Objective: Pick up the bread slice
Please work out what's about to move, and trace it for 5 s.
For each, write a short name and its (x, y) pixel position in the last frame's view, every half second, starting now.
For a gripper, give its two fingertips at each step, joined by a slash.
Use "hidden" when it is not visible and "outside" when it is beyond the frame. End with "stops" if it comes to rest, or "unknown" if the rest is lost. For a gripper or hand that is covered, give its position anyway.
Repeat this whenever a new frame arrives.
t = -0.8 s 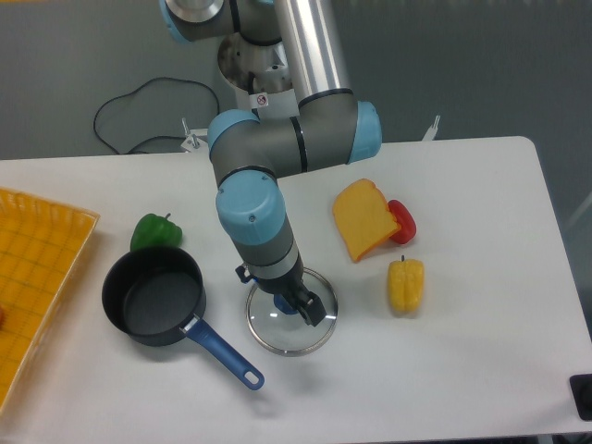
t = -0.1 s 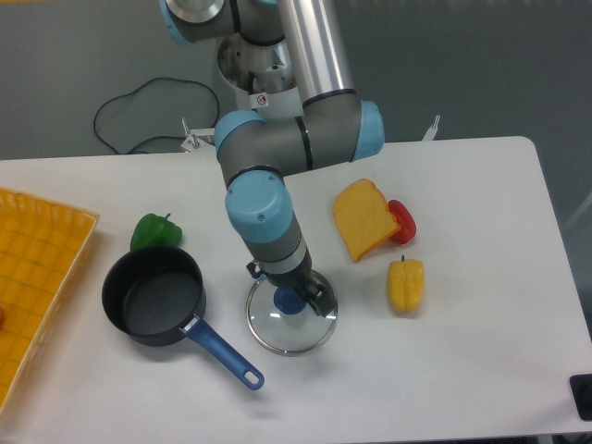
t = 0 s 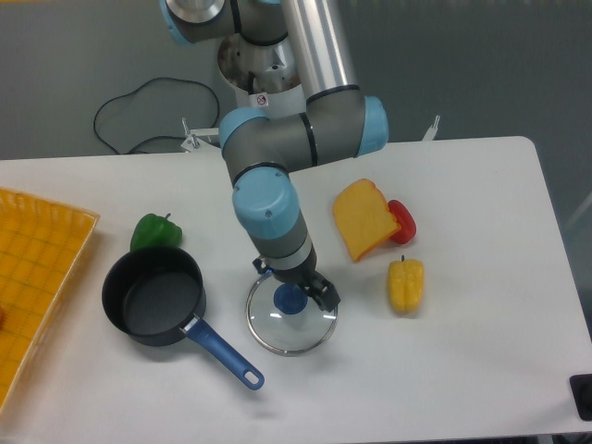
gripper: (322, 307)/(286, 276) (342, 280)/(314, 243) (359, 246)/(329, 211) (381, 229)/(344, 199) (402, 235)/(364, 207) (405, 242)/(368, 213) (405, 240)/(367, 212) (402, 243)/(365, 215) (399, 243)/(363, 215) stops

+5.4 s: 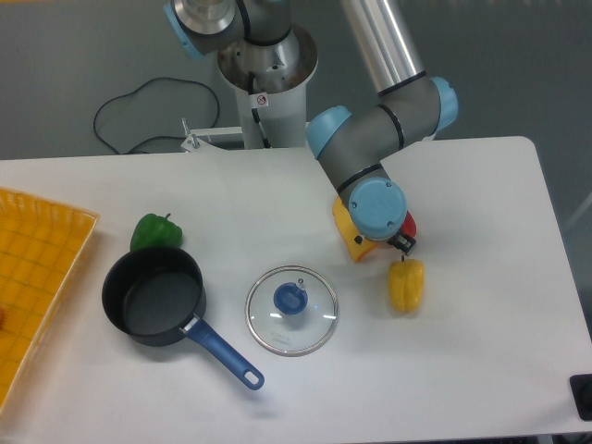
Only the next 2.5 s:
bread slice: (364, 219) (363, 219) (361, 219) (358, 219) (354, 217) (350, 214)
gripper: (396, 241)/(361, 213) (395, 242)/(361, 215) (389, 240)/(363, 219) (378, 237)/(363, 227) (367, 234)/(367, 234) (359, 227)/(359, 227)

